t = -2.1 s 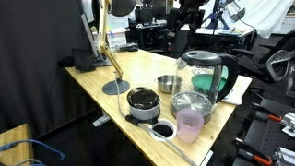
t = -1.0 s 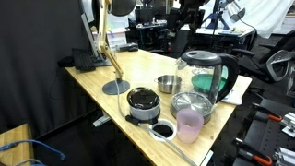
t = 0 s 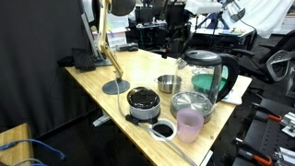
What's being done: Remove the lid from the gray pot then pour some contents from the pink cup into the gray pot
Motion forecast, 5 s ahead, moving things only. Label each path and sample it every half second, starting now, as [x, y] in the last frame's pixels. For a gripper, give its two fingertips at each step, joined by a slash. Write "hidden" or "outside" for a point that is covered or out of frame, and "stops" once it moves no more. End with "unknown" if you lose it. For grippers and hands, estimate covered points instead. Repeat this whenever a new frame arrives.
gripper: [179, 52]/[165, 58] [176, 56]/[163, 62] [160, 69]/[147, 77] [153, 83]/[140, 95] [151, 82]/[140, 97] [151, 72]/[141, 85] [153, 78]/[143, 90] [155, 84]/[144, 97] [153, 89]/[144, 99] [149, 91]/[144, 97] [149, 92]/[145, 97]

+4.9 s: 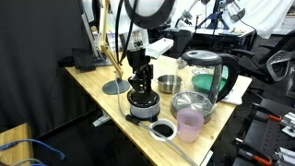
dark glass pot lid: [143, 97] [139, 88] [135, 79] [133, 70] [144, 68] [154, 65] [164, 66] [171, 72] [171, 78] [168, 82] [167, 84]
gripper: [149, 92]/[145, 97] [147, 94]/[144, 98] [140, 88]/[137, 93] [140, 62]/[136, 65] [154, 56]/[150, 59] [162, 56]/[157, 58] [171, 65]/[167, 67] [178, 69]/[174, 71] [179, 75]/[176, 77] [175, 79]/[171, 82] [173, 80]/[170, 83]

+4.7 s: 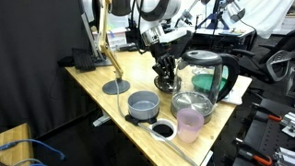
gripper: [174, 80]/[170, 83] [172, 81]/[169, 85] [172, 80]/[163, 88] [164, 80]/[153, 89] [152, 80]/[142, 92] [152, 97]/[145, 114] [159, 112]/[158, 138] [160, 113]/[161, 141] [167, 107]/[166, 134] [174, 105]/[170, 128] [180, 113]/[176, 137]

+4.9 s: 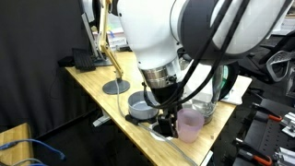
pink plastic cup: [189, 125] [192, 127] [194, 129] [196, 128] [196, 128] [196, 128] [196, 128] [196, 128] [197, 128] [197, 128] [200, 128]
gripper: [179, 111]/[175, 135] [183, 116]/[177, 141] [183, 111]/[176, 134] [186, 102]/[182, 124] [183, 103]/[178, 125] [179, 104]/[176, 126] [184, 115]/[184, 140] [183, 122]/[183, 148] [186, 116]/[186, 143] [189, 116]/[190, 141] [193, 119]/[193, 137]

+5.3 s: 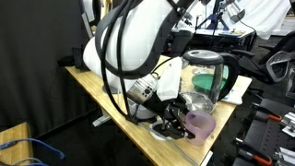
pink plastic cup: [200, 127] [194, 127] [184, 123] [170, 110] [157, 100] [151, 94] [150, 94] [136, 89] [124, 88] [117, 90] [123, 101]
gripper: [193, 118]/[193, 136] [187, 118]/[187, 136] [177, 116]/[176, 134] [162, 102]/[164, 119] [148, 92]/[150, 105] [143, 87]/[144, 99] [143, 88]/[144, 99] [130, 84]/[132, 93] [111, 80]/[115, 87] [109, 84]/[115, 90] [115, 94]/[122, 101]

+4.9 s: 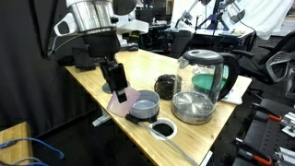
pink plastic cup: [123, 101] [122, 102] [117, 102] [112, 95] [127, 87] [130, 86] [127, 82] [130, 80] [137, 83] [137, 83] [136, 79]
gripper: [115, 94]/[122, 101] [115, 95]/[122, 102] [111, 94]/[118, 102] [103, 86]/[111, 93] [119, 79]/[129, 87] [122, 78]/[132, 86] [119, 76]/[128, 82] [123, 72]/[132, 76] [131, 78]/[141, 80] [131, 78]/[141, 81] [129, 75]/[140, 76]

